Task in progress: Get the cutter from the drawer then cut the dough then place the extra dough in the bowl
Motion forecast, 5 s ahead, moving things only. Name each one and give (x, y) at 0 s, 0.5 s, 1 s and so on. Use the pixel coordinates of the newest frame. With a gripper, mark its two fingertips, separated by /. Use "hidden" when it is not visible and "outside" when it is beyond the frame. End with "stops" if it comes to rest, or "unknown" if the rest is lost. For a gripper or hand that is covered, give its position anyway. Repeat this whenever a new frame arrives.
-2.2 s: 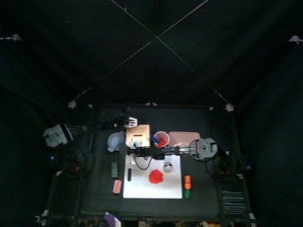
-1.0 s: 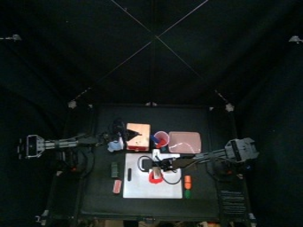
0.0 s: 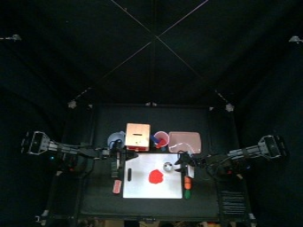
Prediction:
metal cookie cutter: (168, 167) (168, 167) (168, 167) (167, 166) (167, 166) (164, 167) (159, 170) (157, 174) stops
right gripper: (174, 164)/(174, 170) (173, 163)/(173, 169) (172, 162)/(172, 169) (171, 163)/(171, 168) (170, 164)/(170, 166) (166, 165)/(167, 166) (161, 168)/(162, 169) (159, 171)/(159, 173) (158, 172)/(158, 173) stops

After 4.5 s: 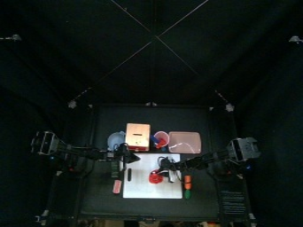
left gripper: (140, 159)/(140, 160) (140, 159)/(140, 160) (140, 159)/(140, 160) (141, 160)/(141, 164) (144, 163)/(144, 171) (147, 167)/(147, 175) (150, 170)/(149, 178) (151, 171)/(150, 179) (152, 172)/(151, 180) stops
right gripper: (157, 172)/(158, 174) (157, 172)/(159, 176) (159, 171)/(160, 177) (167, 171)/(167, 177) (173, 170)/(173, 176) (169, 167)/(170, 174) (166, 166)/(167, 173) (163, 168)/(164, 175) (159, 171)/(162, 177) stops

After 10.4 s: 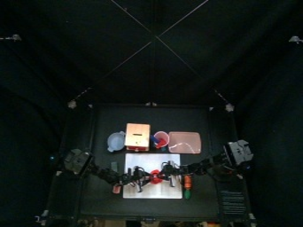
metal cookie cutter: (155, 176) (155, 176) (155, 176) (155, 176) (155, 176) (155, 176) (155, 176) (155, 176) (156, 176) (158, 173) (161, 169)
right gripper: (157, 175)/(158, 178) (157, 173)/(159, 180) (158, 173)/(160, 180) (157, 173)/(159, 180) (157, 174)/(159, 180) (157, 174)/(158, 180) (157, 174)/(158, 180) (156, 175)/(157, 178) (157, 175)/(158, 177) (159, 173)/(159, 175) (162, 168)/(163, 170)

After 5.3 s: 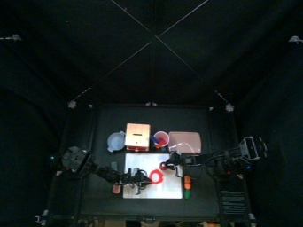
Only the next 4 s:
left gripper: (151, 181)/(151, 182) (151, 179)/(151, 184) (151, 180)/(151, 185) (151, 177)/(150, 182) (150, 173)/(148, 179) (151, 171)/(149, 178) stops

